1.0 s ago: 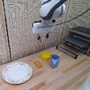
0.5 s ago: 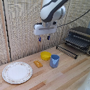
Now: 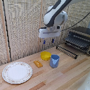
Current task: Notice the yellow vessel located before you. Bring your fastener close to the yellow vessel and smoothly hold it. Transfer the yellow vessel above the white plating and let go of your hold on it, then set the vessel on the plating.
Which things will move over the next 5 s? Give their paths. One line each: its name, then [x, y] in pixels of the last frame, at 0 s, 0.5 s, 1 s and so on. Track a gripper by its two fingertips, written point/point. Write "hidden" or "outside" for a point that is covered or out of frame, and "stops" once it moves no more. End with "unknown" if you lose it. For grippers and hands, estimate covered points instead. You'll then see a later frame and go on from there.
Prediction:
yellow bowl: [46, 56] [46, 56] [45, 56] [45, 56] [45, 56] [43, 49] [39, 44] [33, 40] [27, 39] [23, 45] [21, 54]
gripper: [53, 42]/[45, 43] [55, 46]/[48, 47] [54, 52]/[47, 53] [54, 55]/[47, 56] [52, 57]/[49, 57] [49, 51]/[49, 51] [45, 43]/[45, 43] [39, 39]/[38, 39] [33, 38]/[32, 38] [30, 44]/[30, 44] [28, 53]/[27, 53]

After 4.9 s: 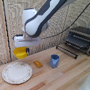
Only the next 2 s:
yellow bowl: [21, 53] [20, 61] [19, 67] [19, 69] [19, 69]
gripper: [28, 51]/[28, 51] [27, 59]/[26, 59] [26, 66]/[25, 66] [25, 68]/[25, 68] [26, 67]/[23, 67]

